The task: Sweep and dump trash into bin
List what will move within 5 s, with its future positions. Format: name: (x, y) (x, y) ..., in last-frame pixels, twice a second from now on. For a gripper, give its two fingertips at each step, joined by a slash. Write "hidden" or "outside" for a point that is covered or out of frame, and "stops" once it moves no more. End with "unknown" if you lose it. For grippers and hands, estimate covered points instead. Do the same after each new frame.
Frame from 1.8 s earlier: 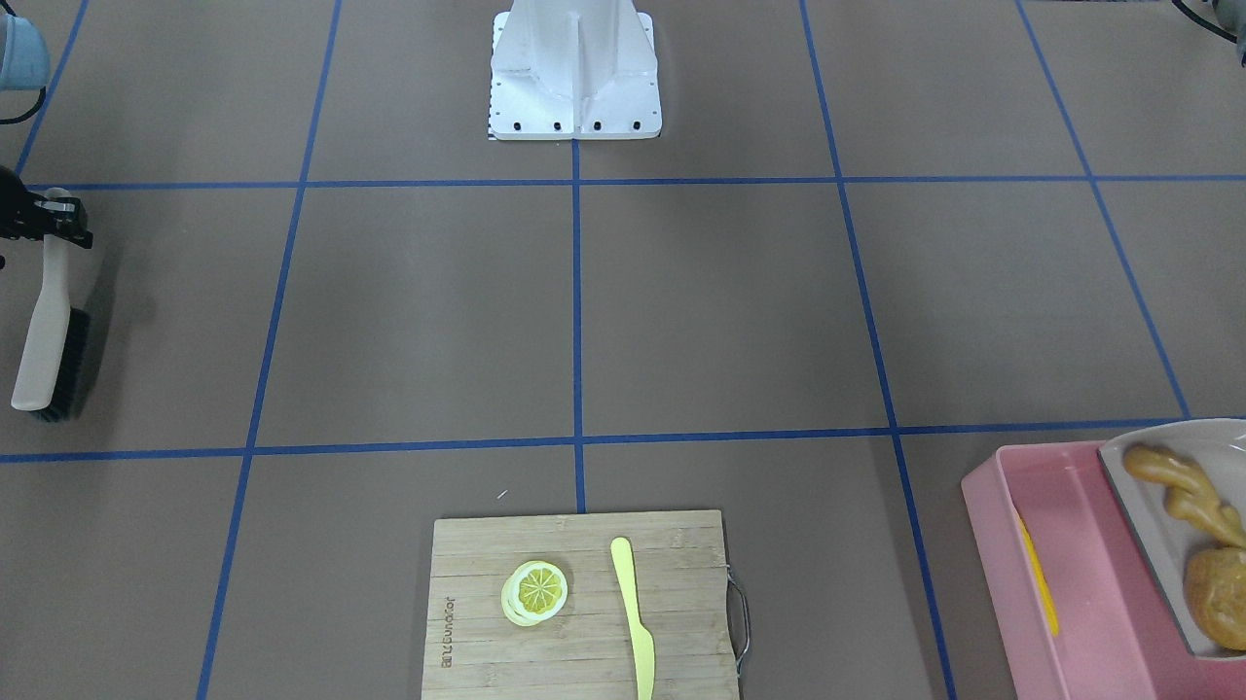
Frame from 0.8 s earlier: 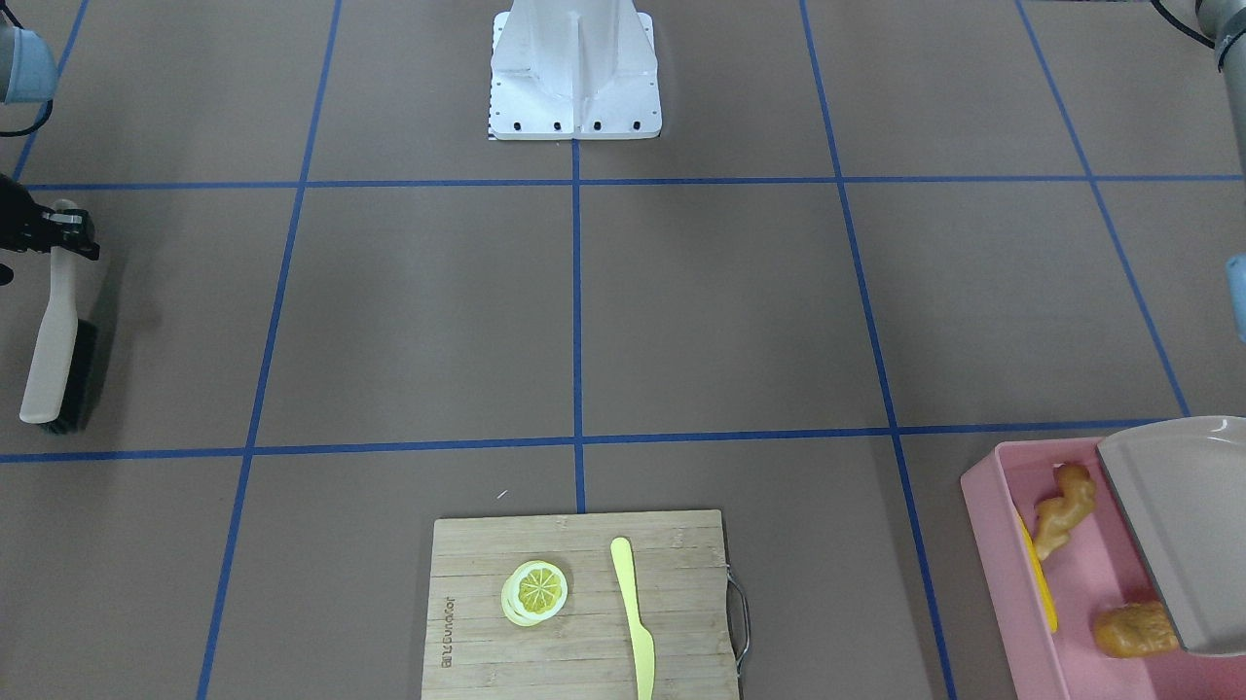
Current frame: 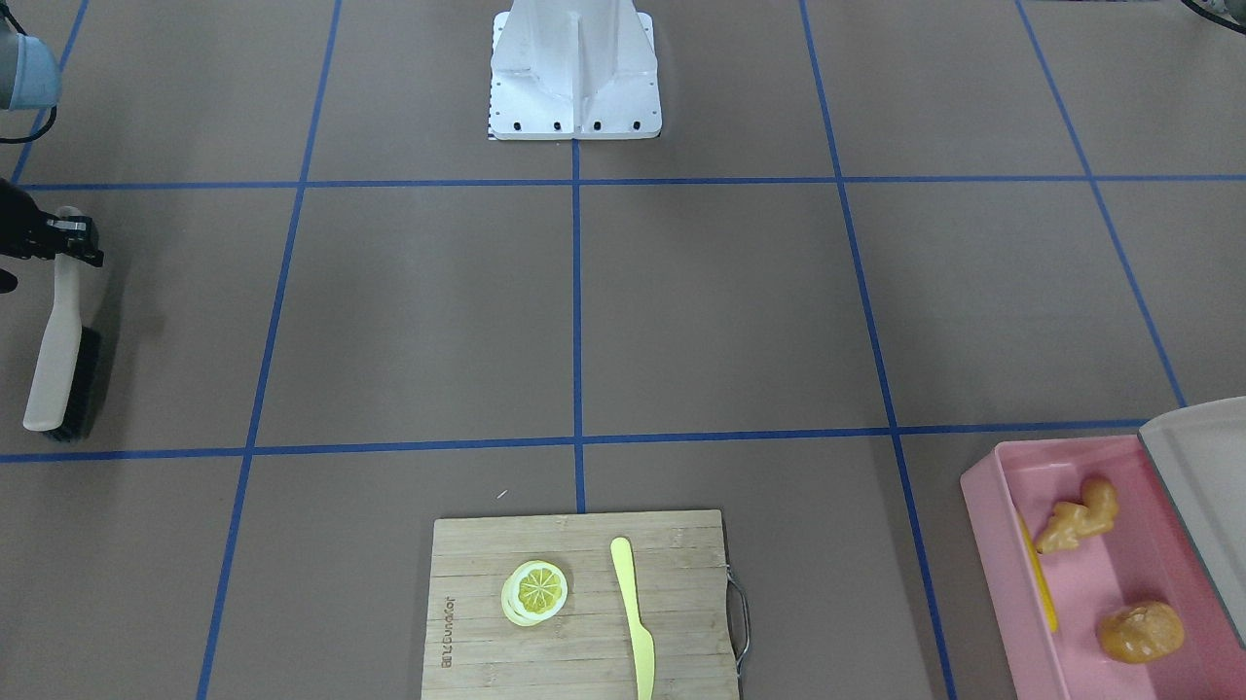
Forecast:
white dustpan: (1244, 509) (1233, 492) (1213, 472) (1089, 414) (965, 357) (894, 317) (830, 280) (774, 246) (768, 239) stops
robot's left gripper: outside outside outside outside (1139, 345)/(1125, 314) (1032, 288)/(1022, 259) (934, 262)/(927, 236) (895, 241)/(889, 217) (888, 228)/(882, 206) (866, 230)/(860, 210) (867, 249)/(862, 230)
robot's right gripper: (108, 262)/(89, 263) (114, 267)/(94, 268) (114, 267)/(95, 268) (114, 267)/(95, 269) (116, 267)/(91, 269) (131, 262)/(63, 267) (135, 259)/(68, 265) (91, 269)/(23, 271) outside outside outside

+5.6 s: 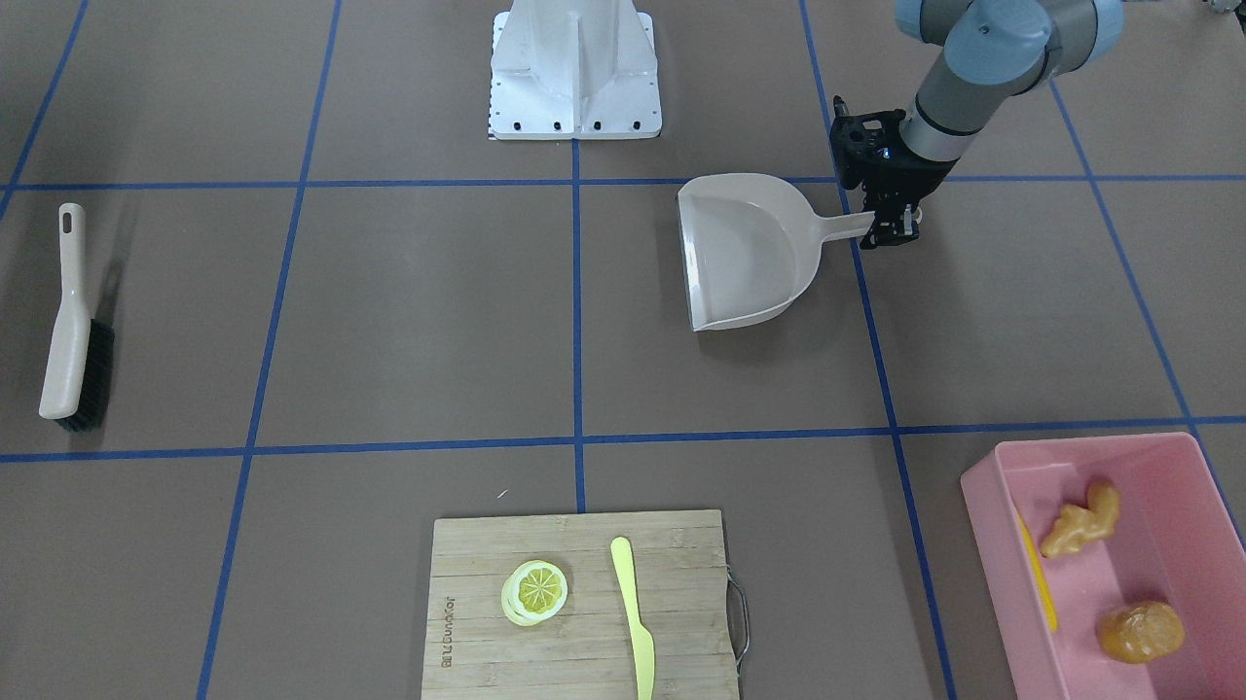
robot's left gripper: (866, 251)/(862, 232) (866, 251)/(861, 232) (865, 255)/(860, 229) (865, 263)/(855, 215) (868, 254)/(857, 200) (938, 249)/(912, 191) (1123, 256)/(1052, 203) outside outside outside outside

